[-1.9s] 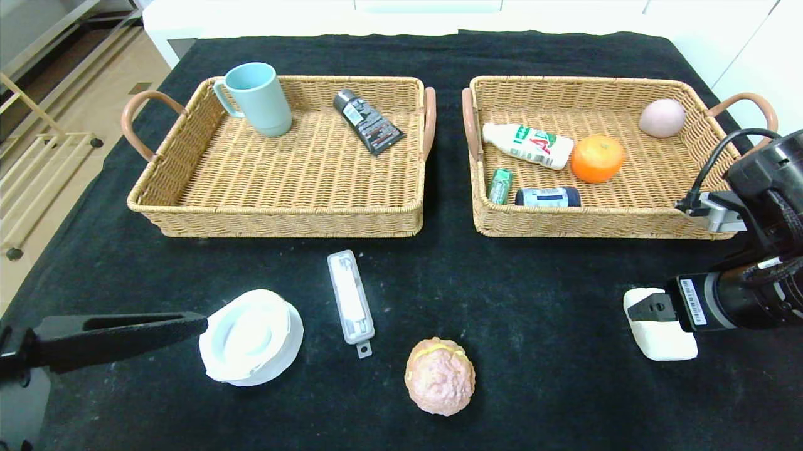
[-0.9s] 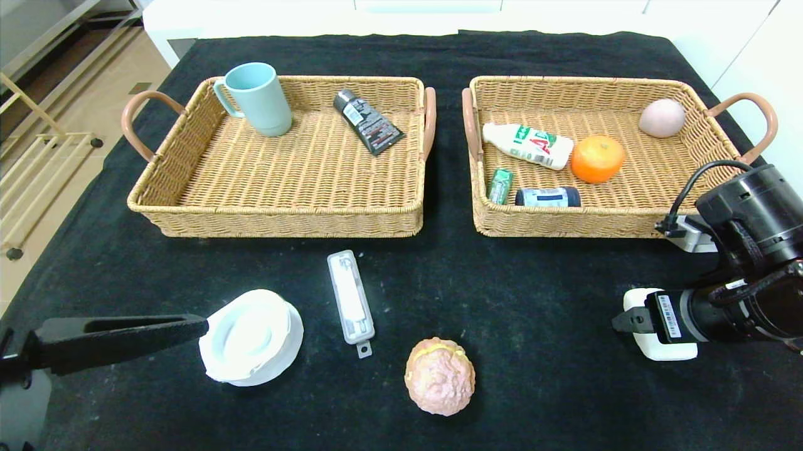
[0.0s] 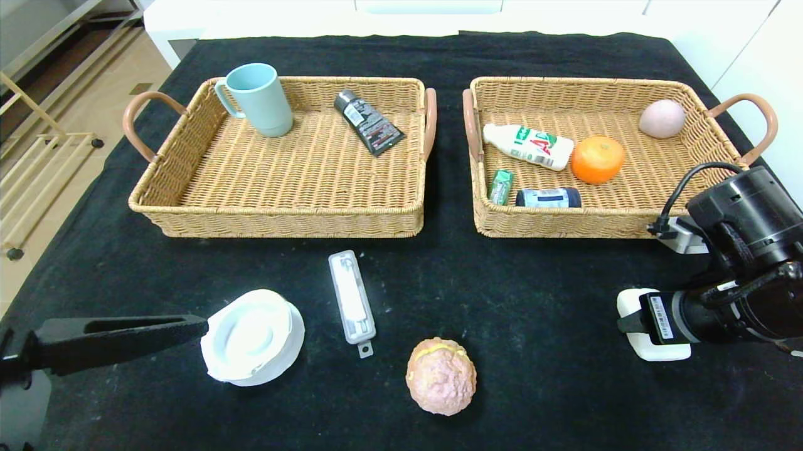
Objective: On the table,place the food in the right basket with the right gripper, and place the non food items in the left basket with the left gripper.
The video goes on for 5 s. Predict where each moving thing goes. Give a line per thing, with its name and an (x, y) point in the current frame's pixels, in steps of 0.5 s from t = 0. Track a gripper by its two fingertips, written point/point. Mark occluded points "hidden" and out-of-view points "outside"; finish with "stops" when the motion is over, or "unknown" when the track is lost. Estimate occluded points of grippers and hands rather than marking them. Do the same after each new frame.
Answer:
white soap bar: (654, 324) (660, 329) (668, 321) (600, 297) (529, 272) (457, 251) (412, 257) (394, 272) stops
right gripper: (619, 326)/(680, 323) (624, 330)/(687, 328) (630, 322)/(694, 319) (566, 300)/(627, 295) (499, 278)/(556, 271) (426, 255)/(484, 252) (383, 262)/(438, 259) (367, 278)/(420, 274) (370, 280)/(424, 275) (369, 281)/(435, 274) (394, 292)/(461, 273)

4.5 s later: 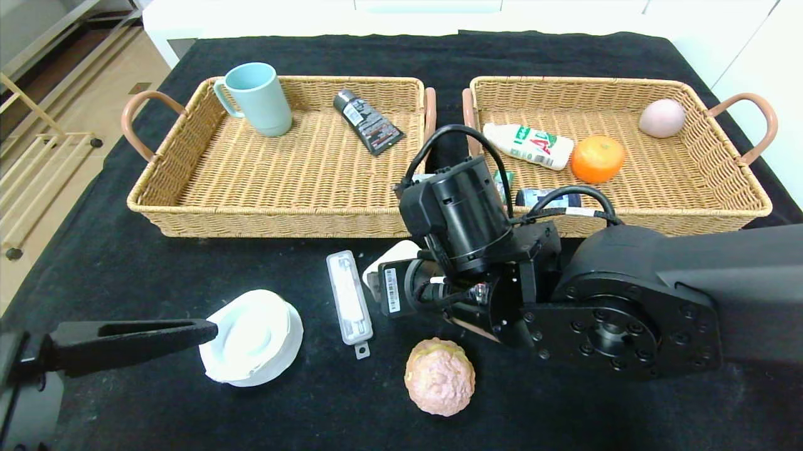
left gripper: (218, 328)/(208, 450) (221, 328)/(211, 450) (225, 328)/(215, 450) (225, 327)/(215, 450) (216, 321)/(207, 450) (208, 316)/(199, 450) (201, 313)/(194, 450) stops
right gripper: (368, 281)/(433, 274) (392, 291)/(459, 273) (417, 301)/(486, 272) (433, 313)/(503, 275) (412, 330)/(484, 298) (397, 348)/(472, 319) (393, 368)/(472, 336) (391, 381)/(473, 346) (394, 385)/(475, 350) (396, 389)/(476, 354) (401, 390)/(474, 358)

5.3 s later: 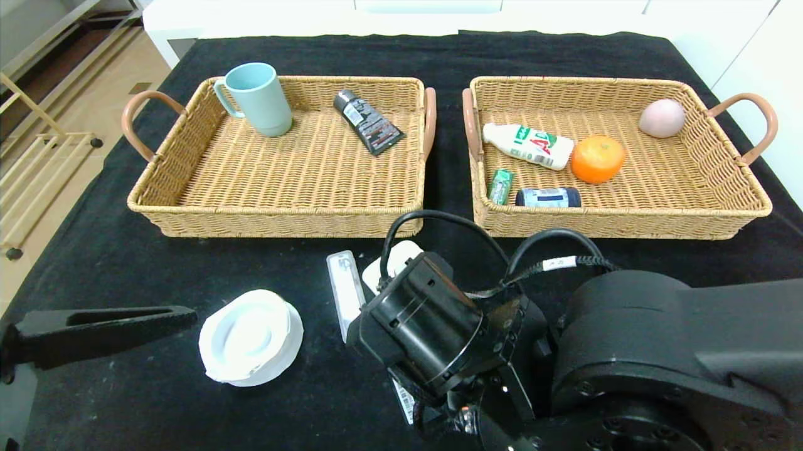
pink cream puff bun: hidden hidden hidden (511, 278) (576, 201) (616, 135) (650, 135) (659, 144) (660, 156) (661, 172) (652, 167)
left gripper: (197, 314)/(189, 450) (197, 314)/(189, 450) (198, 314)/(190, 450) (202, 318)/(194, 450) (202, 318)/(194, 450) (199, 317)/(192, 450) (199, 318)/(192, 450) (203, 319)/(195, 450) (206, 321)/(198, 450) (211, 324)/(204, 450) (215, 319)/(218, 448)
right gripper: (404, 390)/(472, 361) (409, 387)/(476, 357) (422, 374)/(487, 344) (485, 292)/(543, 270) (547, 194)/(603, 199) (590, 124)/(640, 142) (627, 123)/(673, 144) (633, 131)/(683, 152) (628, 137)/(687, 160) (613, 151)/(680, 168) (576, 205)/(640, 191)

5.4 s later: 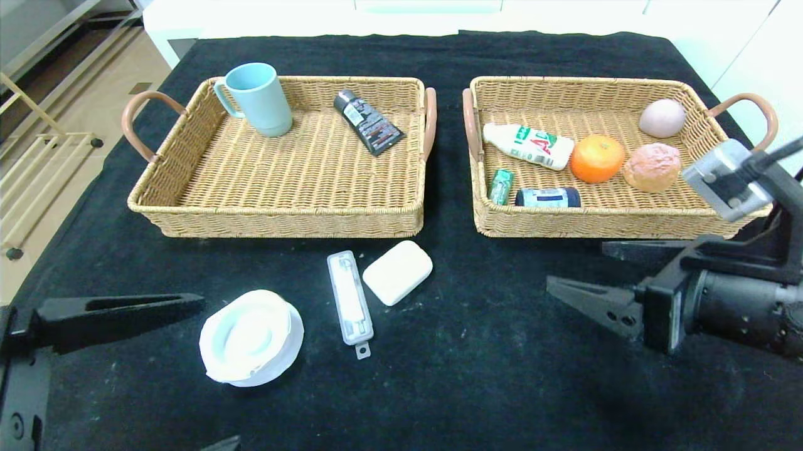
white round plastic dish: (251, 337) (251, 337) (251, 337) (251, 337) (251, 337) (251, 337) (251, 337) (250, 338) (248, 339) (245, 329) (242, 296)
left gripper: (205, 301)/(240, 438) (180, 294)/(236, 396) (164, 291)/(242, 350) (171, 297)/(245, 329) (192, 308)/(246, 323) (201, 324)/(245, 326) (208, 332)/(236, 328) (210, 334)/(227, 329) (209, 336)/(220, 332) (207, 326)/(214, 322) (202, 294)/(210, 289)
right gripper: (547, 283)/(602, 248) (567, 307)/(612, 254) (578, 310)/(623, 260) (580, 312)/(625, 264) (577, 313)/(622, 267) (575, 314)/(620, 268) (573, 317)/(617, 270) stops

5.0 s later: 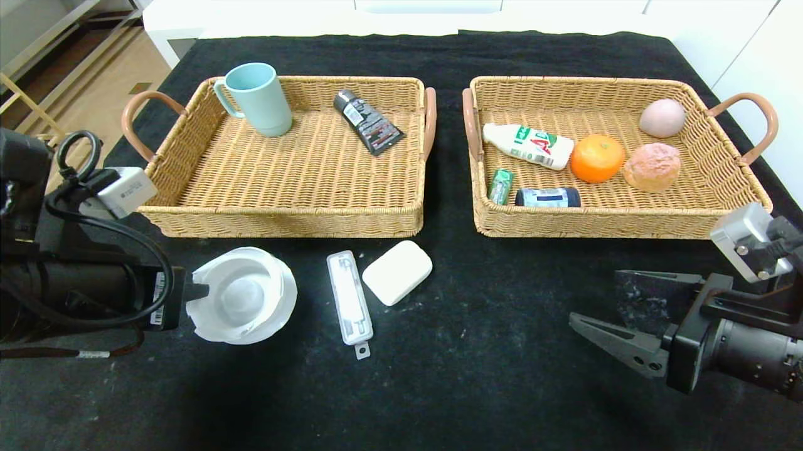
white round plastic dish: (242, 296) (254, 240) (274, 181) (293, 139) (303, 132) (297, 141) (291, 151) (287, 157) (287, 157) (287, 157) hidden
left gripper: (202, 294)/(210, 289) (211, 241)/(219, 237) (233, 183)/(242, 180) (256, 145)/(264, 141) (270, 137)/(279, 134) (271, 143)/(295, 143) (273, 149)/(310, 152) (288, 169)/(334, 179) (319, 207)/(366, 227) (350, 245)/(398, 276) (362, 254)/(413, 292)
right gripper: (570, 319)/(615, 274) (567, 323)/(612, 278) (566, 326)/(610, 279) (566, 328)/(610, 280) (565, 331)/(610, 282) (567, 330)/(612, 280) (569, 329)/(614, 278) (574, 324)/(620, 273) (585, 316)/(630, 265) (595, 308)/(640, 257) (603, 303)/(649, 251)

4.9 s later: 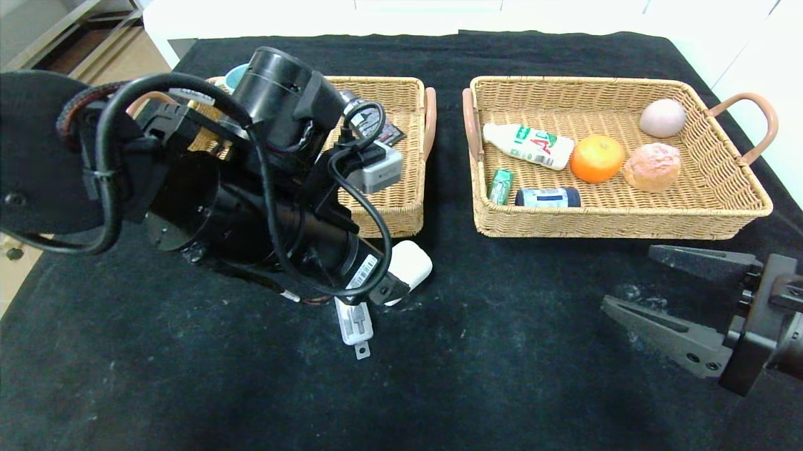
white soap bar: (397, 273) (397, 273) (397, 273) (397, 273) (397, 273) (398, 274) (400, 274) (400, 274) (400, 268) (396, 250) (381, 212)
left gripper: (359, 254)/(409, 292) (369, 252)/(422, 291) (374, 253)/(427, 294) (374, 255)/(426, 298) (375, 258)/(424, 300) (381, 262)/(419, 296) (384, 263)/(415, 291) (384, 263)/(415, 291) (385, 256)/(417, 283) (381, 239)/(413, 266) (375, 200)/(414, 220)

